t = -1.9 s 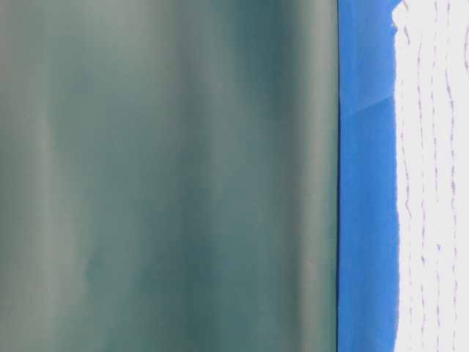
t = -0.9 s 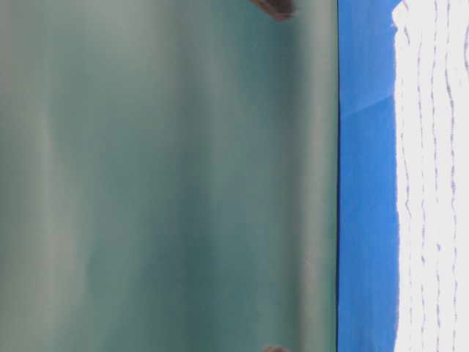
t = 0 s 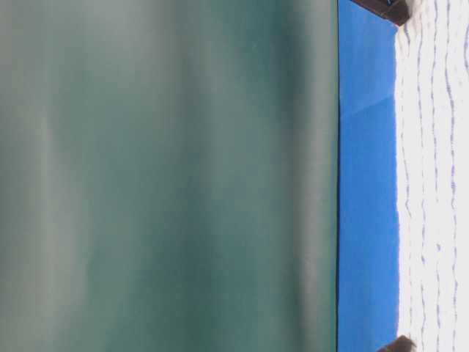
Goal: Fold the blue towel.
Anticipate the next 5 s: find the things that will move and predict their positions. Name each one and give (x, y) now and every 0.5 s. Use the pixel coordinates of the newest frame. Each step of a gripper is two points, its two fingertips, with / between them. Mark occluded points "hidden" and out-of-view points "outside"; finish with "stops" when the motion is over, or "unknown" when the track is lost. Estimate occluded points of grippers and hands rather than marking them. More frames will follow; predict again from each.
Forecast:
white towel with blue stripes: (435, 176) (435, 176) (434, 176) (429, 180) (412, 177) (408, 179) (440, 196) (463, 191) (465, 155) stops
left gripper: (414, 344)/(404, 338) (407, 338)/(401, 334) (406, 342)/(399, 337) (379, 342)/(371, 337) outside outside outside outside outside outside (459, 351)/(438, 343)
right gripper: (407, 16)/(401, 22) (402, 14)/(396, 19) (398, 17)/(393, 22) (370, 21)/(366, 26) outside outside outside outside outside outside (451, 0)/(432, 1)

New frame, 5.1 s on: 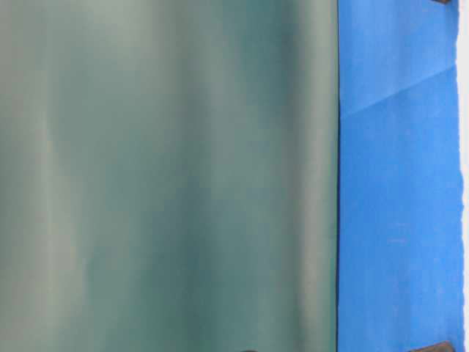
white towel with blue stripes: (465, 154) (464, 158) (450, 161) (427, 130) (404, 98) (382, 67) (363, 34) (367, 31) (412, 94) (417, 139) (417, 148)
left gripper: (466, 351)/(450, 345) (468, 351)/(466, 346) outside outside outside (324, 33)/(320, 29) (302, 6)/(298, 6) (312, 0)/(308, 0) (378, 54)/(372, 51) (441, 91)/(445, 111) (461, 103)/(463, 125)
right gripper: (462, 0)/(446, 1) (468, 0)/(464, 0) (434, 1)/(430, 3) (382, 24)/(378, 27) (330, 48)/(326, 50) (278, 71)/(274, 74) (260, 51)/(257, 54) (270, 54)/(267, 57) (300, 115)/(296, 118) (317, 152)/(313, 155) (324, 168)/(320, 172)

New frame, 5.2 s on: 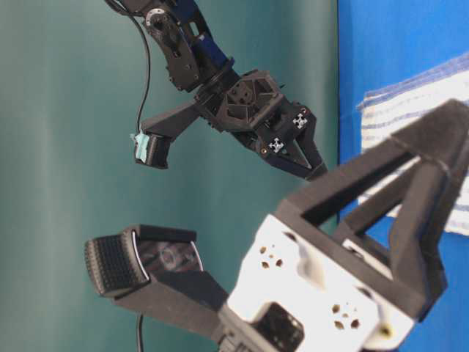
white towel with blue stripes: (419, 149) (419, 149) (419, 149) (419, 149) (419, 149) (419, 149) (419, 149) (418, 149) (409, 149) (404, 150) (403, 148)
left gripper: (465, 106)/(463, 125) (358, 186)/(349, 179) (271, 216)/(264, 212) (285, 212)/(280, 208) (313, 206)/(308, 203) (354, 198)/(350, 196) (372, 197)/(368, 194) (374, 197)/(371, 195) (353, 191)/(349, 188) (344, 192)/(340, 189) (353, 203)/(348, 199)
right gripper: (327, 175)/(322, 178) (294, 151)/(290, 155) (260, 78)/(242, 81) (283, 88)/(273, 91) (315, 99)/(310, 102) (355, 108)/(350, 112) (372, 104)/(367, 108) (372, 101)/(368, 106) (346, 106)/(342, 110) (334, 106)/(330, 110) (341, 86)/(336, 91)

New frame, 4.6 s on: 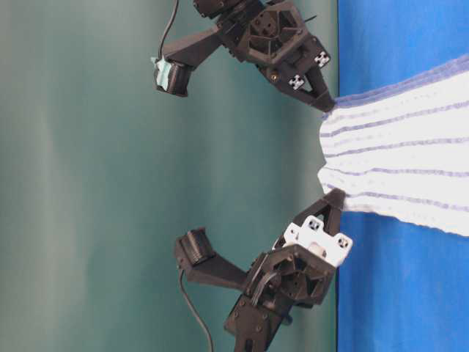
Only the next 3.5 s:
white towel with blue stripes: (403, 150) (404, 147) (418, 142) (427, 145) (437, 148) (446, 151) stops
left gripper: (343, 193)/(339, 190) (358, 206)/(353, 202) (412, 211)/(405, 206) (431, 220)/(412, 212) (450, 230)/(419, 218) (468, 239)/(426, 224) outside outside
right gripper: (333, 106)/(328, 110) (345, 80)/(339, 85) (377, 55)/(370, 62) (398, 45)/(378, 59) (419, 35)/(386, 56) (440, 26)/(394, 54) outside outside

